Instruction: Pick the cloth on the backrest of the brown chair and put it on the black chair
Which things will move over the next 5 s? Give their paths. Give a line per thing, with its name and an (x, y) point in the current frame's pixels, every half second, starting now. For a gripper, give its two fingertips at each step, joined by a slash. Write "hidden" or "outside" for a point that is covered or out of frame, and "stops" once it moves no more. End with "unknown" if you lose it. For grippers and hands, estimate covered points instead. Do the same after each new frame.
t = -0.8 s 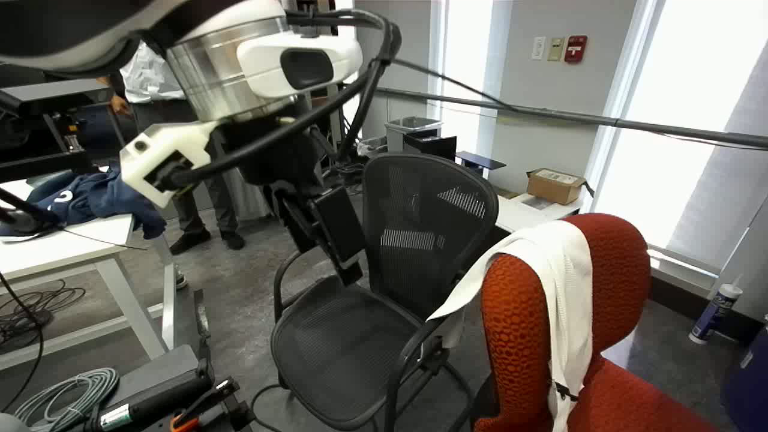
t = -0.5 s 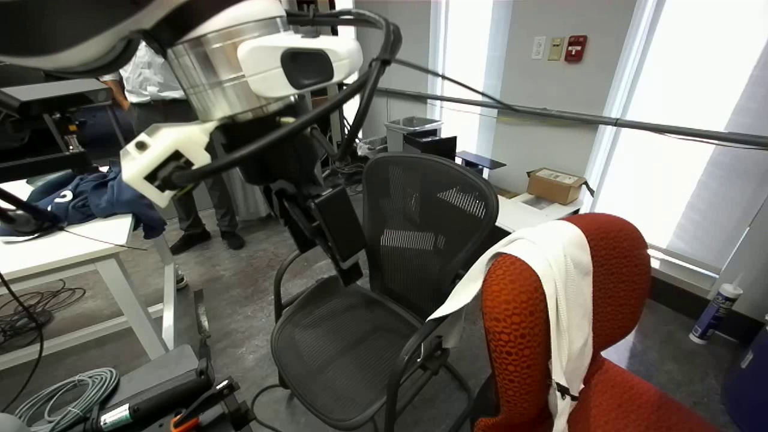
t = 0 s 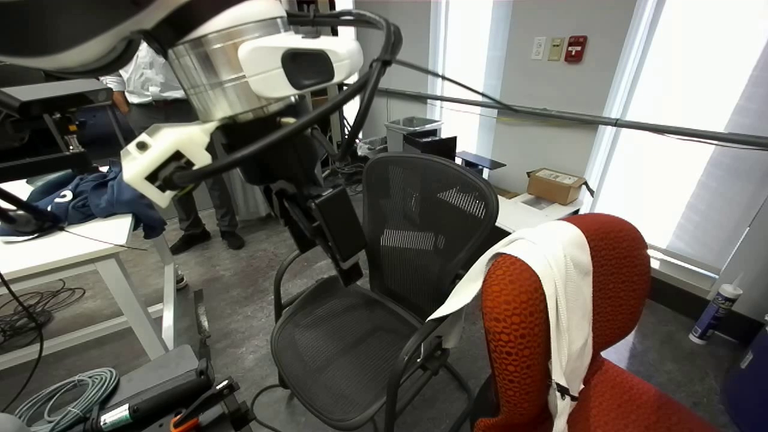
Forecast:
white cloth: (542, 294) (542, 294) (542, 294) (542, 294) (542, 294) (542, 294) (542, 294) (542, 294) (543, 295) (547, 297) (543, 275)
robot gripper: (352, 281)/(307, 248) (417, 264)/(366, 234) (482, 247)/(425, 220) (538, 243)/(483, 216) (554, 243)/(501, 218) (558, 246)/(507, 222) (561, 248)/(512, 226) (566, 252)/(518, 232) (568, 253)/(532, 238) (554, 241)/(543, 235) (532, 199)/(522, 194)

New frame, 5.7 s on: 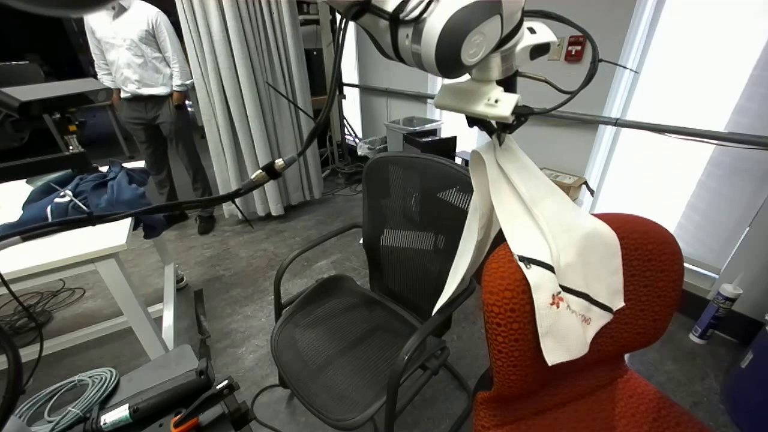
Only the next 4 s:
white cloth: (539, 246) (491, 216) (412, 201) (362, 196) (397, 201) (377, 204) (373, 214) (375, 227) (377, 234)
robot gripper: (502, 143)/(494, 139) (440, 116)/(434, 112) (394, 99)/(388, 97) (383, 97)/(377, 95) (385, 98)/(379, 96) (387, 100)/(381, 98) (389, 104)/(381, 102) (390, 108)/(380, 106) (391, 110)/(379, 108)

